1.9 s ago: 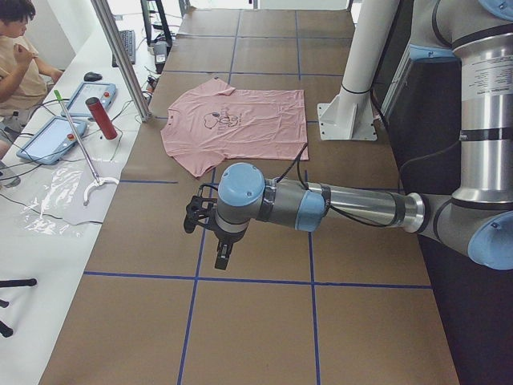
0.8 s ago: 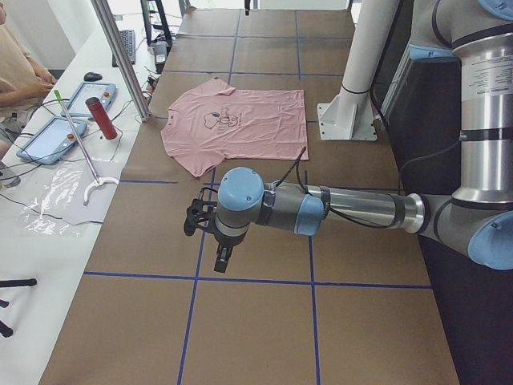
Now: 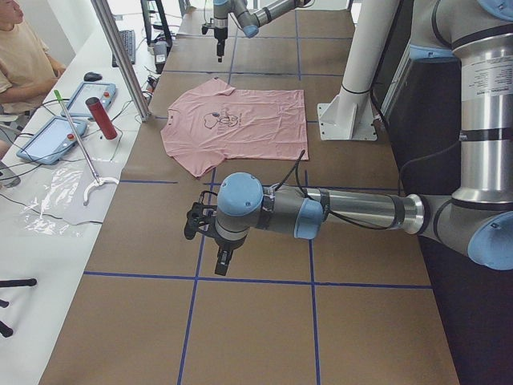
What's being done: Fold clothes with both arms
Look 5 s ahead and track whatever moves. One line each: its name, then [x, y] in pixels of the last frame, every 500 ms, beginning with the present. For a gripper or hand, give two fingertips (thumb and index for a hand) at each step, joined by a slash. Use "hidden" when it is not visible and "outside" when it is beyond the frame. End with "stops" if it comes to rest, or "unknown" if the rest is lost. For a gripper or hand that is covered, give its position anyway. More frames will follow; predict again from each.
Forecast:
human hand on the left: [53, 80]/[59, 79] outside outside [58, 71]/[63, 73] [54, 69]/[59, 71] [50, 66]/[56, 69] stops
human hand on the right: [59, 71]/[63, 75] [62, 67]/[65, 71] [62, 66]/[65, 70] [62, 65]/[65, 69] [59, 63]/[62, 68] [55, 61]/[59, 66] [52, 59]/[56, 65] [54, 58]/[58, 63] [57, 57]/[62, 62] stops
robot's left gripper: [221, 268]/[229, 239] [221, 267]/[229, 237] [222, 266]/[230, 236] [221, 265]/[230, 235] [221, 264]/[230, 234] [221, 261]/[230, 232] [222, 258]/[230, 228] [221, 253]/[230, 224] [216, 217]/[225, 190] [195, 187]/[200, 165] [191, 179]/[195, 161]
robot's right gripper: [221, 64]/[223, 58] [214, 79]/[219, 73] [213, 81]/[217, 76] [213, 81]/[216, 77] [214, 81]/[215, 79] [211, 81]/[211, 81] [205, 90]/[205, 90] [204, 99]/[206, 97] [204, 99]/[210, 92] [208, 72]/[214, 68] [219, 55]/[225, 53]

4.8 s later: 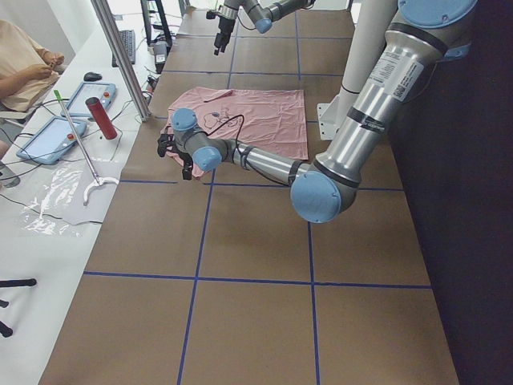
human hand on the left: [48, 67]/[54, 70] [49, 66]/[55, 69] [50, 65]/[56, 68] [52, 64]/[58, 68] [53, 64]/[59, 67] [55, 63]/[61, 67] stops
robot's left gripper: [190, 179]/[194, 161] [196, 180]/[199, 164] [197, 180]/[199, 170] [197, 180]/[199, 172] [196, 175]/[196, 174] [198, 156]/[198, 155] [199, 142]/[199, 142] [194, 141]/[194, 141] [192, 144]/[192, 141] [196, 139]/[197, 127] [215, 134]/[216, 120]
robot's right gripper: [216, 58]/[222, 55] [221, 54]/[227, 51] [222, 53]/[228, 51] [222, 53]/[228, 51] [222, 54]/[228, 51] [222, 54]/[228, 51] [222, 54]/[228, 51] [222, 55]/[228, 52] [223, 57]/[229, 54] [224, 57]/[229, 54] [234, 70]/[242, 68]

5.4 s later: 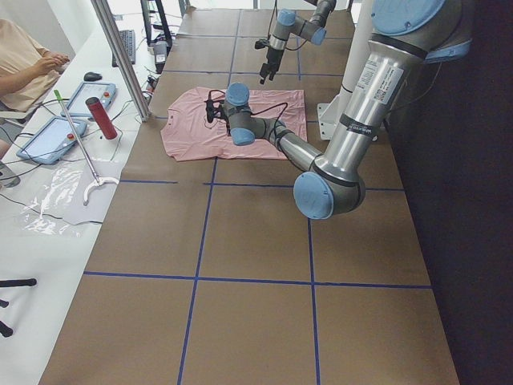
robot's left gripper: [228, 133]/[228, 118] [231, 135]/[230, 118] [232, 135]/[231, 118] [233, 134]/[231, 116] [232, 134]/[230, 116] [232, 134]/[230, 116] [232, 134]/[230, 117] [232, 134]/[231, 117] [262, 148]/[257, 131] [296, 154]/[288, 140] [308, 160]/[300, 149]
robot's right gripper: [260, 85]/[268, 81] [289, 94]/[296, 89] [295, 93]/[301, 88] [298, 95]/[303, 90] [299, 95]/[303, 91] [300, 95]/[304, 91] [301, 93]/[303, 92] stops

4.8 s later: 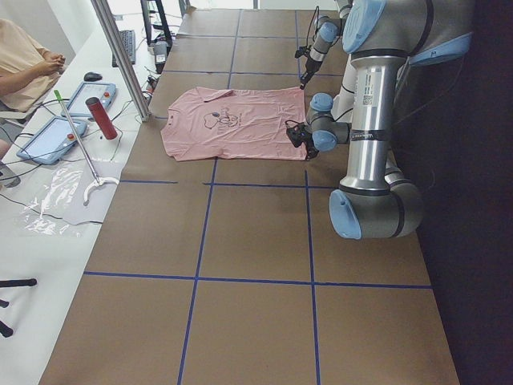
pink printed T-shirt: [234, 124] [234, 124] [234, 124] [235, 123] [240, 121] [245, 119] [239, 119] [230, 120] [223, 121] stops
robot's left gripper: [306, 159]/[299, 146] [308, 162]/[301, 152] [308, 163]/[304, 157] [306, 158]/[306, 158] [308, 150]/[308, 150] [319, 131]/[319, 131] [292, 122]/[292, 122] [244, 127]/[244, 127] [211, 132]/[211, 132] [200, 138]/[199, 138] [195, 148]/[195, 148]
robot's right gripper: [302, 90]/[302, 89] [302, 90]/[302, 89] [302, 89]/[302, 89] [302, 89]/[302, 89] [303, 85]/[303, 85] [309, 74]/[309, 73] [286, 73]/[286, 73] [248, 74]/[248, 74] [225, 69]/[225, 69] [212, 77]/[212, 77] [209, 83]/[209, 83]

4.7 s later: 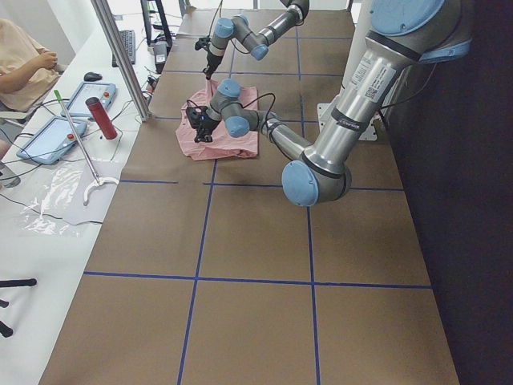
robot's right gripper: [209, 81]/[209, 81] [209, 85]/[210, 85] [209, 89]/[209, 88] [203, 88]/[210, 83] [225, 78]/[233, 74] [246, 84]/[253, 82] [251, 89]/[259, 87] [254, 91]/[260, 88] [256, 91]/[259, 90] [256, 90]/[256, 90] [259, 83]/[259, 83]

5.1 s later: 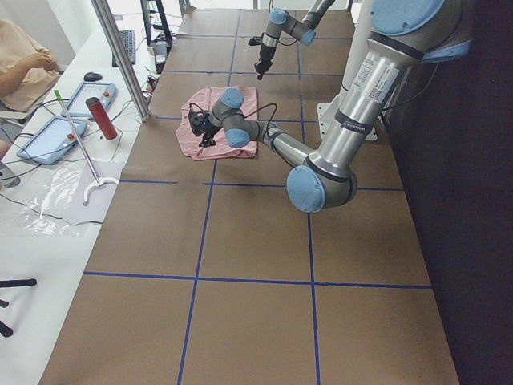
pink printed T-shirt: [219, 123] [219, 123] [219, 123] [219, 123] [219, 123] [230, 119] [248, 114] [266, 108] [272, 107] [276, 107] [280, 107]
robot's left gripper: [201, 147]/[198, 137] [201, 147]/[198, 138] [201, 147]/[198, 137] [201, 146]/[198, 136] [202, 147]/[199, 137] [203, 147]/[199, 138] [203, 146]/[199, 137] [204, 139]/[201, 131] [216, 123]/[213, 113] [248, 128]/[240, 110] [277, 139]/[269, 127]
robot's right gripper: [260, 81]/[260, 81] [258, 85]/[260, 84] [252, 90]/[260, 87] [251, 91]/[258, 88] [251, 92]/[256, 90] [253, 90]/[253, 90] [268, 83]/[268, 83] [311, 81]/[312, 81] [320, 86]/[322, 85] [288, 74]/[296, 72] [263, 66]/[273, 66]

